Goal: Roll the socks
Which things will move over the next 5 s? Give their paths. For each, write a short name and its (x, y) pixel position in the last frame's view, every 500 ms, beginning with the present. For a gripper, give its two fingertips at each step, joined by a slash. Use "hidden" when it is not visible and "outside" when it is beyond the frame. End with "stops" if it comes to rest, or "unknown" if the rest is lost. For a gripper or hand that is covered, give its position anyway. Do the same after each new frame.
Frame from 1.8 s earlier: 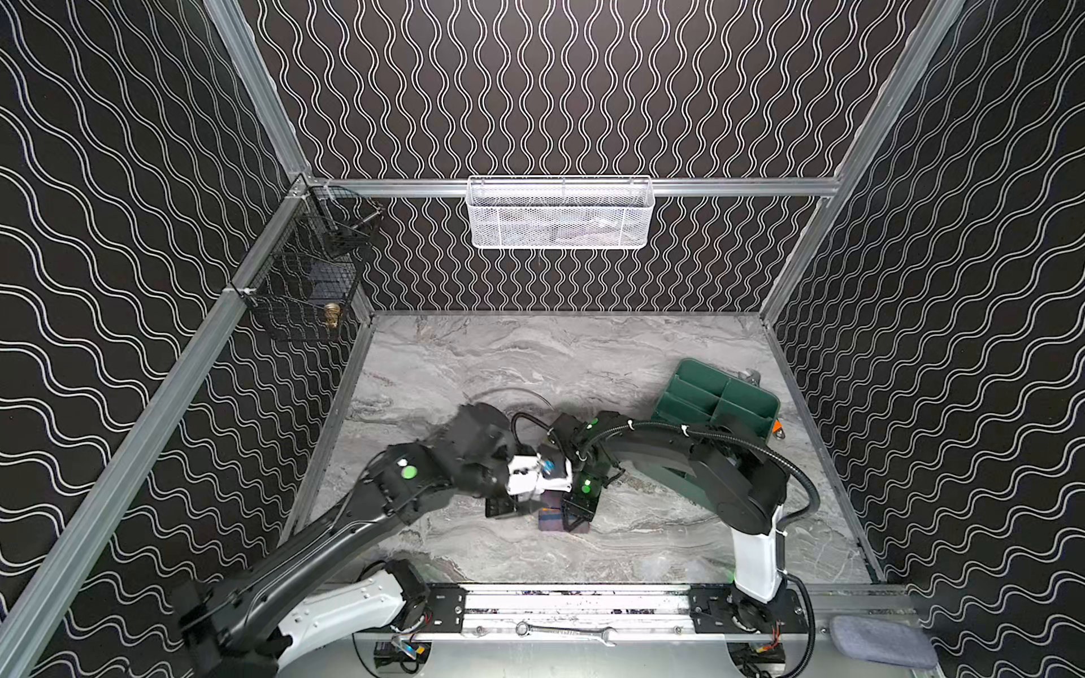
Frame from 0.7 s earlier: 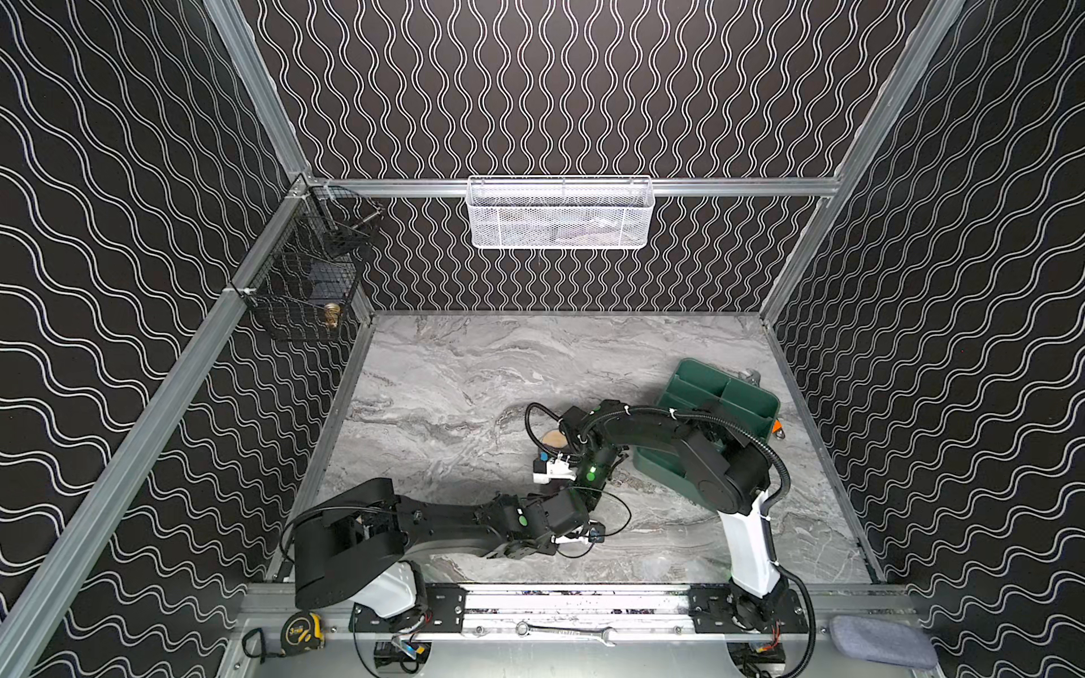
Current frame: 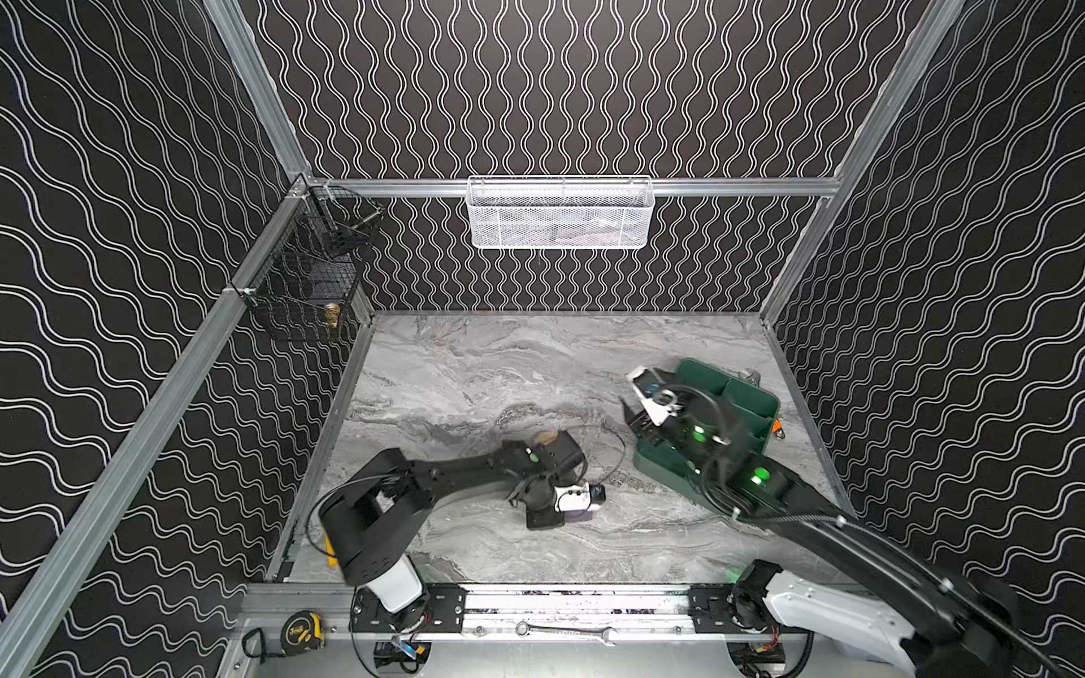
purple sock: (561, 480) (568, 490) (568, 500) (561, 494) (555, 491) (549, 488) hidden (561, 507) (566, 506) (567, 499) (565, 493)
left gripper: (559, 517)/(561, 503) (558, 519)/(568, 512) (556, 520)/(566, 514) (551, 507)/(562, 500) (547, 491)/(558, 485) (542, 476)/(554, 470) (573, 475)/(588, 466) (585, 463)/(600, 451) (534, 466)/(538, 446) (539, 510)/(541, 487) (565, 527)/(568, 507)
right gripper: (631, 429)/(644, 414) (607, 498)/(619, 527) (576, 505)/(578, 527) (569, 506)/(570, 525) (563, 510)/(565, 525) (558, 514)/(559, 525) (566, 527)/(570, 537) (568, 527)/(571, 537) (570, 527)/(575, 536) (574, 521)/(579, 530) (578, 510)/(583, 519)

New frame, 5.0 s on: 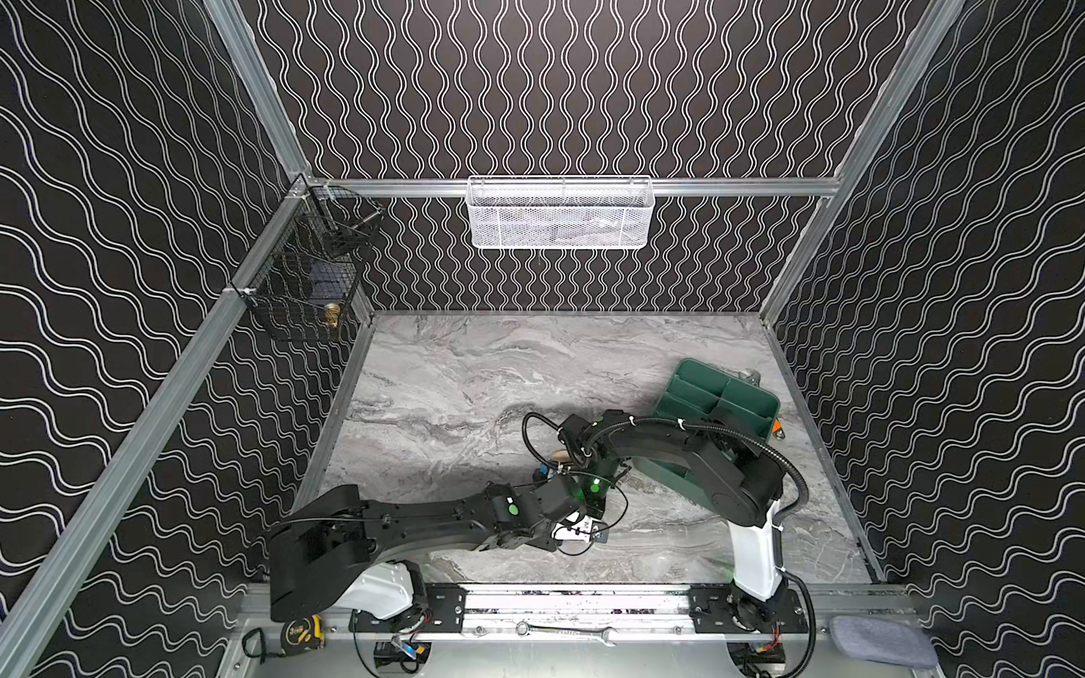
left gripper: (565, 527)/(568, 507) (565, 527)/(568, 508) (563, 534)/(566, 514) (564, 532)/(567, 514) (568, 530)/(572, 515) (572, 529)/(575, 516) (571, 528)/(577, 518) (566, 527)/(574, 520) (563, 520)/(572, 512) (558, 501)/(571, 492) (556, 486)/(571, 476)
right gripper: (578, 510)/(583, 519) (580, 510)/(585, 519) (580, 510)/(585, 519) (580, 509)/(585, 517) (588, 499)/(594, 512) (626, 463)/(632, 482) (642, 465)/(651, 488) (604, 503)/(610, 531) (586, 508)/(588, 530) (581, 519)/(582, 534) (576, 528)/(579, 539)

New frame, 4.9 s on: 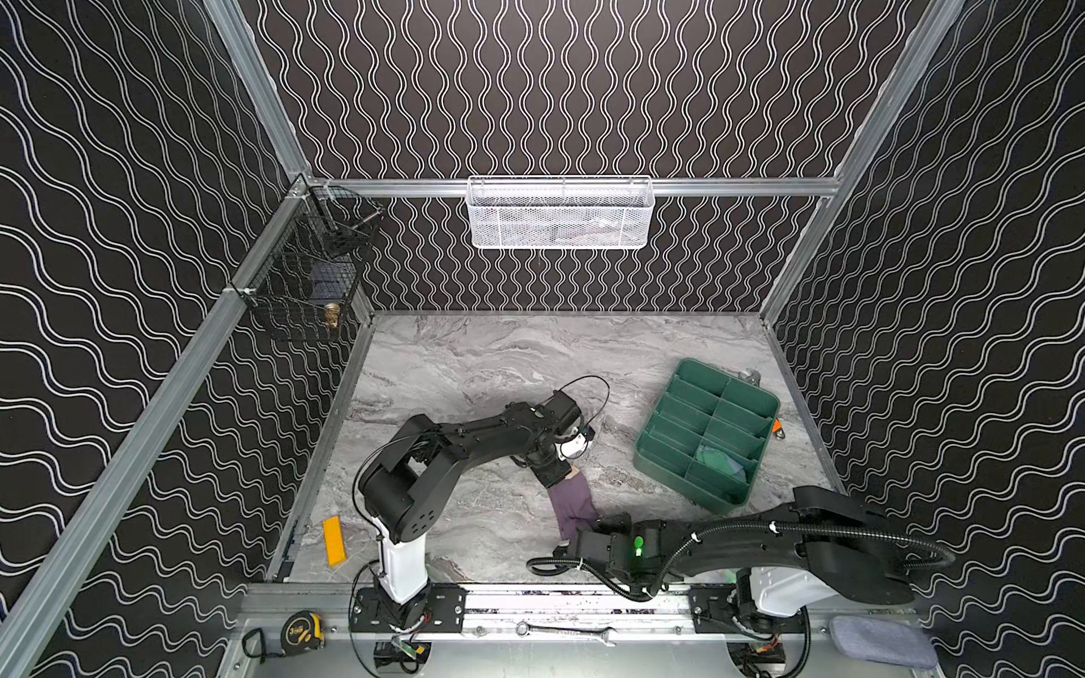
left gripper: (554, 486)/(570, 476) (562, 483)/(578, 473) (570, 471)/(587, 459) (549, 431)/(559, 412) (522, 536)/(529, 512) (571, 556)/(578, 534) (574, 549)/(581, 530) (577, 541)/(584, 525) (577, 531)/(583, 518) (571, 528)/(580, 520) (568, 529)/(578, 522)
right gripper: (576, 527)/(578, 537) (576, 533)/(580, 543) (576, 536)/(581, 546) (576, 536)/(581, 546) (587, 536)/(593, 544) (587, 537)/(593, 546) (600, 495)/(609, 510) (613, 453)/(624, 474) (644, 428)/(655, 453) (625, 482)/(631, 511) (594, 503)/(596, 528)

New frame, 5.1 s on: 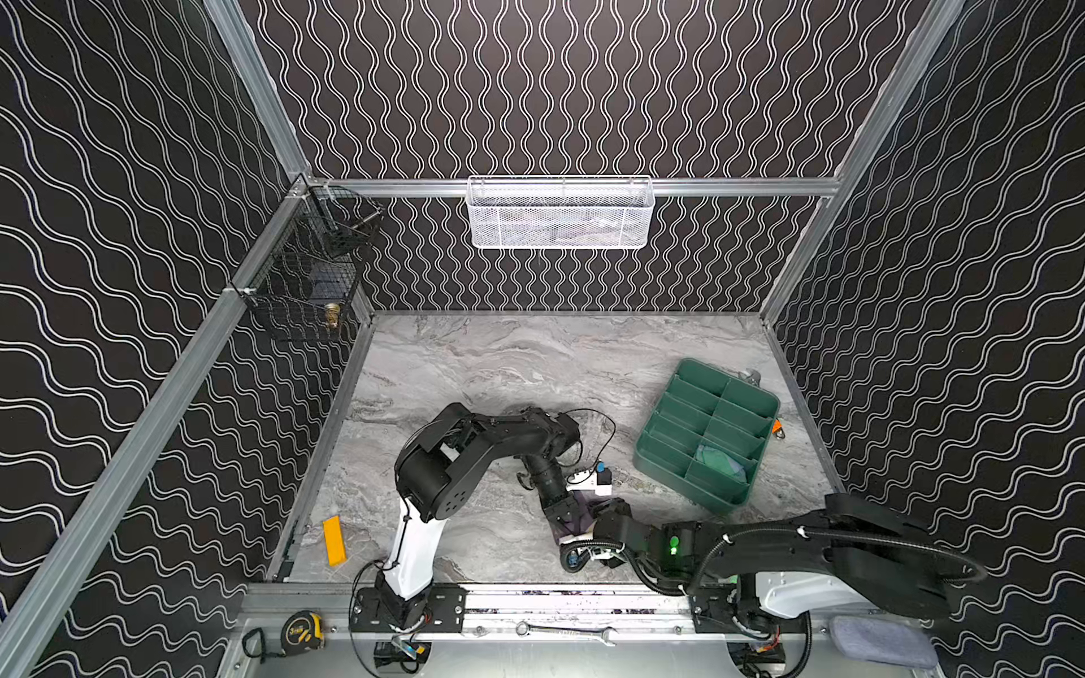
purple sock: (580, 515) (568, 515) (559, 510) (576, 510) (580, 506) (583, 507) hidden hidden hidden hidden (597, 486)
left gripper: (568, 529)/(578, 522) (558, 525)/(568, 519) (541, 500)/(558, 488) (570, 486)/(587, 475) (578, 476)/(598, 463) (578, 456)/(597, 439) (559, 535)/(567, 514) (582, 558)/(588, 535) (594, 548)/(599, 527) (595, 533)/(600, 515) (595, 521)/(600, 507)
right gripper: (588, 505)/(590, 529) (581, 510)/(583, 527) (580, 514)/(581, 525) (592, 517)/(593, 529) (581, 514)/(584, 526) (588, 522)/(592, 532) (597, 524)/(602, 534) (598, 521)/(604, 531) (598, 519)/(604, 529) (606, 508)/(613, 522) (622, 492)/(629, 509)

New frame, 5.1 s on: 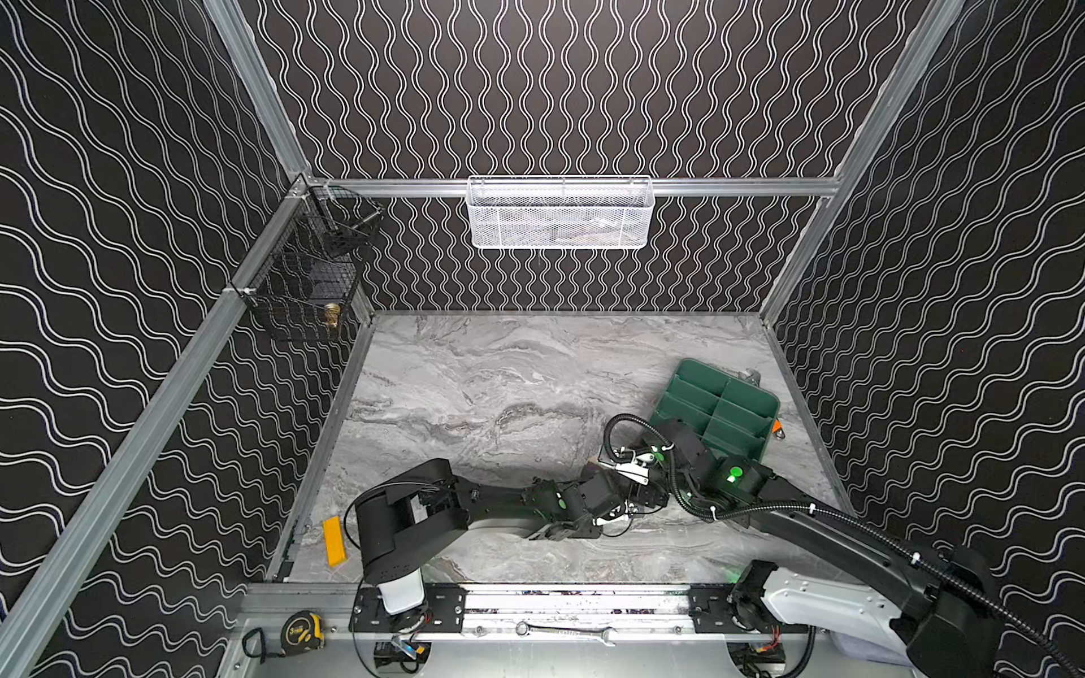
purple sock: (597, 486) (597, 498) (590, 508) (586, 510) (580, 510) hidden (561, 512) (553, 508) hidden hidden hidden
left gripper: (595, 519)/(600, 505) (595, 514)/(602, 504) (588, 520)/(598, 513) (581, 523)/(591, 516) (572, 521)/(583, 514) (552, 496)/(568, 486) (502, 462)/(518, 446) (501, 491)/(509, 471) (528, 517)/(532, 497) (547, 517)/(551, 500) (557, 517)/(564, 503)
right gripper: (626, 488)/(632, 507) (671, 451)/(680, 473) (636, 483)/(644, 511) (609, 507)/(614, 532) (587, 506)/(589, 525) (577, 506)/(579, 520) (575, 514)/(578, 524) (571, 514)/(576, 524) (573, 508)/(578, 519) (580, 502)/(587, 515) (590, 492)/(596, 510)

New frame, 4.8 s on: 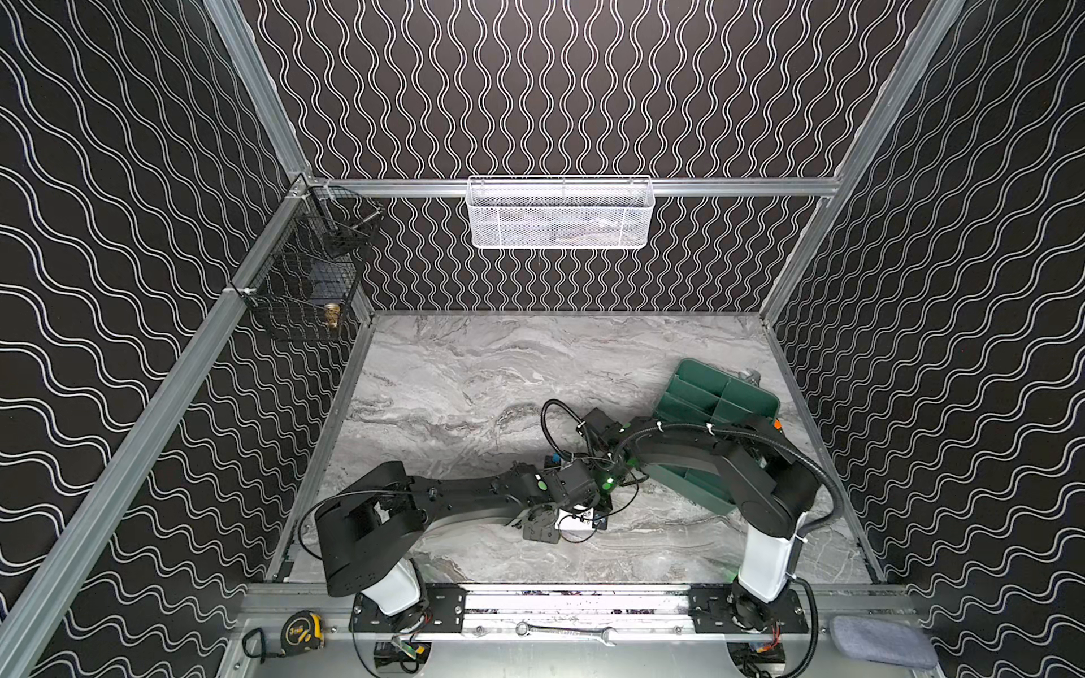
left gripper: (558, 517)/(563, 502) (557, 517)/(565, 506) (556, 517)/(566, 510) (550, 518)/(561, 510) (544, 519)/(556, 510) (542, 495)/(565, 485) (492, 463)/(512, 439) (519, 515)/(522, 493) (570, 516)/(575, 496) (568, 498)/(573, 481) (566, 497)/(571, 479)
right gripper: (585, 498)/(592, 512) (598, 482)/(604, 508) (612, 466)/(615, 503) (587, 484)/(590, 513) (561, 502)/(565, 522) (568, 503)/(571, 515) (571, 508)/(576, 519) (565, 493)/(570, 503) (577, 482)/(582, 493) (581, 473)/(587, 483) (581, 469)/(588, 479)

